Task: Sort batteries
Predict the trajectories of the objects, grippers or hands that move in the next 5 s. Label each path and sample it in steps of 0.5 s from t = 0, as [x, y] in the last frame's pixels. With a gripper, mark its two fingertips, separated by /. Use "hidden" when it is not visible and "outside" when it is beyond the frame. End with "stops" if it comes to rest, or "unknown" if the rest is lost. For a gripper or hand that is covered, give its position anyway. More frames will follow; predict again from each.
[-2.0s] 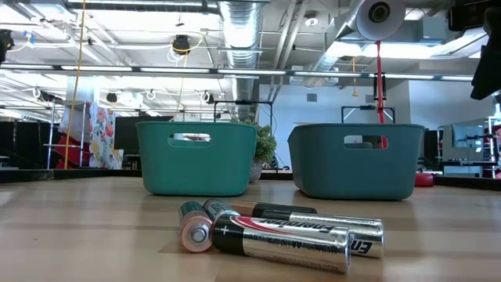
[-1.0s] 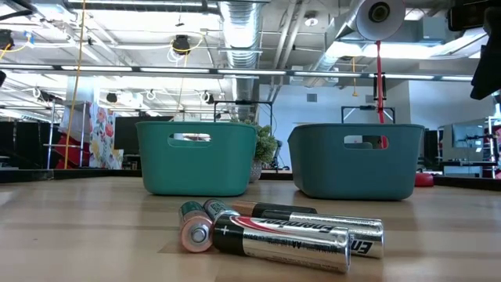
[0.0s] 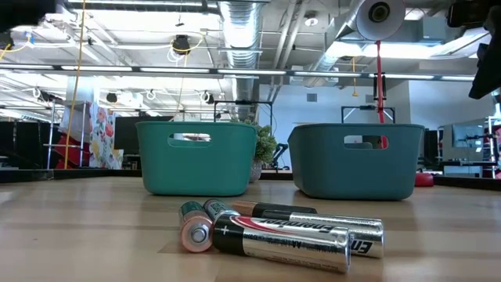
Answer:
silver and black battery: hidden [160, 74] [204, 116] hidden hidden hidden hidden hidden hidden hidden hidden
robot's left gripper: outside [158, 76]/[163, 75] [206, 115]/[208, 114] [200, 170]/[202, 171] [199, 174]/[205, 175] [207, 139]/[217, 137] [131, 81]/[147, 78] outside/[13, 112] outside outside outside
robot's right gripper: [478, 85]/[475, 96] [478, 85]/[475, 96] [457, 90]/[460, 101] [437, 97]/[443, 105] [437, 97]/[443, 105] [437, 96]/[443, 105] [446, 95]/[449, 104] [452, 93]/[454, 102] [455, 89]/[456, 99] stops

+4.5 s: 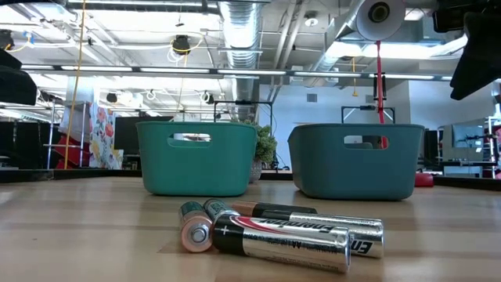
robot's left gripper: outside outside outside [216, 71]/[218, 70] [275, 94]/[277, 93] [319, 128]/[321, 127] [324, 165]/[327, 164] [327, 163]/[332, 162] [332, 121]/[340, 116] [307, 105]/[315, 102] [276, 87]/[286, 84]
robot's right gripper: [454, 86]/[455, 97] [454, 86]/[455, 97] [454, 87]/[454, 97] [453, 86]/[455, 98] [447, 89]/[454, 100] [435, 94]/[444, 104] [437, 96]/[445, 105] [438, 97]/[446, 106] [440, 97]/[447, 106] [461, 90]/[465, 101] [489, 84]/[488, 96]

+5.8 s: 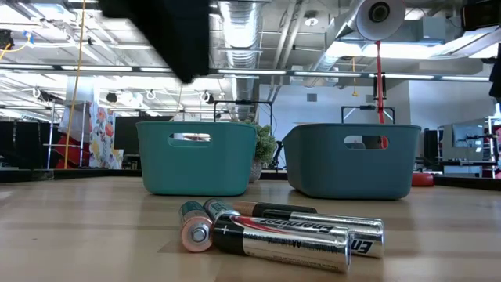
robot's left gripper: [189, 81]/[201, 75] outside outside outside outside outside outside outside outside outside outside
robot's right gripper: [496, 81]/[497, 95] [492, 74]/[499, 90] [455, 85]/[467, 102] [453, 117]/[467, 136] [453, 120]/[467, 139] [463, 119]/[476, 139] [464, 119]/[477, 139] [478, 123]/[485, 141] [498, 128]/[498, 145] [497, 127]/[499, 144] [490, 119]/[496, 139]

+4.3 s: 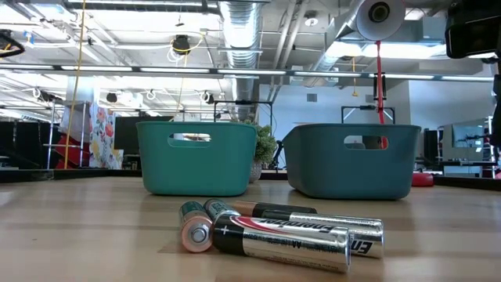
robot's right gripper: [499, 128]/[498, 145] [495, 125]/[499, 144] [461, 118]/[471, 138] [444, 114]/[454, 134] [428, 116]/[439, 135] [429, 117]/[439, 135] [430, 118]/[439, 136] [429, 117]/[438, 135] [420, 118]/[429, 136] [416, 119]/[426, 136] [416, 119]/[426, 136]

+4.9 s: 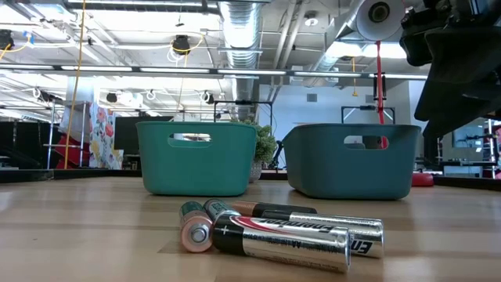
black and copper battery: hidden hidden hidden [201, 60] [293, 83] hidden hidden hidden hidden hidden hidden
robot's left gripper: outside outside outside [203, 64]/[204, 61] [304, 52]/[306, 50] [337, 134]/[339, 133] [335, 163]/[338, 163] [333, 164]/[340, 162] [320, 103]/[326, 99] [183, 74]/[183, 72] [22, 109]/[16, 109]
robot's right gripper: [416, 119]/[426, 136] [424, 112]/[433, 131] outside/[496, 75] outside outside outside outside outside outside outside outside

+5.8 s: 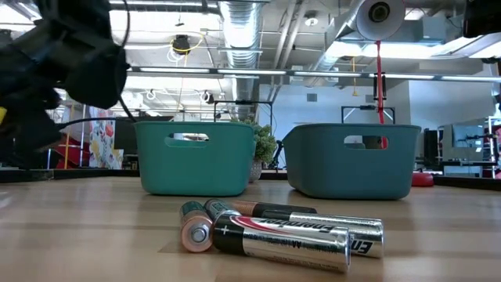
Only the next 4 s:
robot's left gripper: outside outside outside outside [58, 108]/[59, 106] [188, 105]/[188, 104] [204, 171]/[204, 171] [205, 170]/[208, 170] [197, 134]/[202, 131]
robot's right gripper: outside outside outside outside outside [485, 108]/[487, 112] [475, 109]/[477, 113] stops

